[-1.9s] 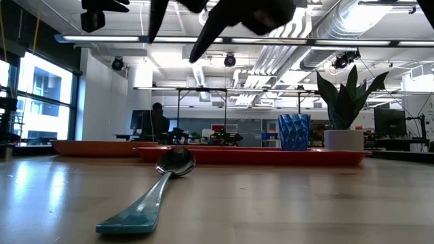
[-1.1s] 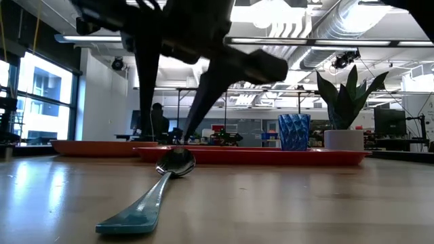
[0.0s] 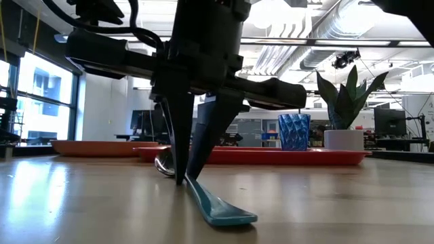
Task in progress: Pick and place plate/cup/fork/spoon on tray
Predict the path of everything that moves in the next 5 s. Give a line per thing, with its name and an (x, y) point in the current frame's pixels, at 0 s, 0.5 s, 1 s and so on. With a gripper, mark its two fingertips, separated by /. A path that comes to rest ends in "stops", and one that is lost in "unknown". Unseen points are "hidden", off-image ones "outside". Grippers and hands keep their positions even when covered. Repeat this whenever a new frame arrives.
teal-handled metal spoon: (200, 192) (158, 150) (147, 117) (163, 111) (174, 123) (179, 139) (184, 146) (188, 148) stops
robot's right gripper: (183, 189)/(186, 189) (159, 156)/(159, 156) (149, 112)/(149, 112) (168, 107)/(168, 107) (181, 113)/(181, 113) (183, 135)/(183, 135) (185, 150)/(185, 150) (188, 152)/(188, 152) (186, 152)/(188, 152) (185, 151)/(190, 153) (185, 136)/(189, 137)

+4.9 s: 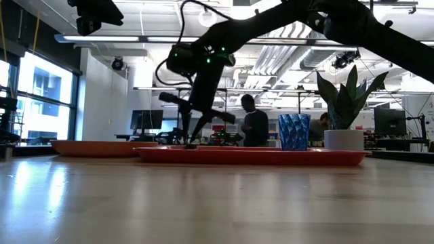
robot's left gripper: (122, 25)/(122, 20) (119, 27)/(119, 23) (118, 28)/(118, 25) (115, 33)/(115, 29) (118, 47)/(119, 44) (121, 60)/(125, 55) (124, 81)/(131, 77) (124, 103)/(132, 101) (121, 120)/(129, 120) (118, 135)/(126, 136) (120, 144)/(125, 146)
robot's right gripper: (184, 140)/(189, 141) (183, 91)/(187, 93) (183, 52)/(187, 55) (209, 42)/(213, 44) (243, 22)/(245, 24) outside outside outside outside outside outside

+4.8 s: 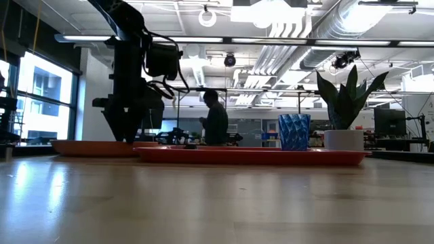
orange plate: (104, 148) (99, 148) (96, 143) (113, 127) (153, 103) (194, 82) (227, 87) (241, 104) (246, 119) (247, 134) (248, 141)
robot's left gripper: (121, 140)/(129, 142) (121, 146)/(122, 146) (124, 140)/(124, 140) (134, 110)/(134, 110) (164, 81)/(164, 81) (196, 65)/(196, 65) (217, 79)/(217, 79) (221, 101)/(221, 101) (216, 115)/(216, 115) (215, 129)/(215, 129) (216, 135)/(216, 135)

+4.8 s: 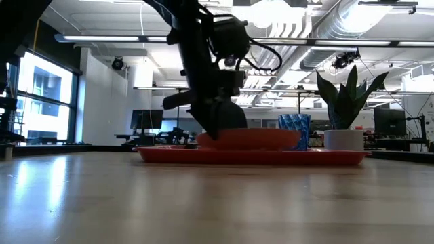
robot's left gripper: (216, 135)/(215, 135) (216, 135)/(216, 135) (217, 134)/(214, 135) (216, 132)/(213, 133) (210, 75)/(209, 74) (185, 26)/(183, 22) outside (103, 20)/(98, 14) (100, 59)/(97, 54) (102, 64)/(99, 61) (103, 64)/(99, 61)

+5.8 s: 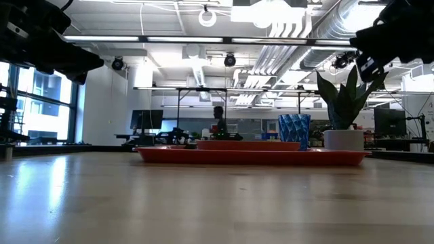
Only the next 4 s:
robot's right gripper: (355, 34)/(350, 39) (354, 53)/(349, 57) (344, 75)/(341, 79) stops

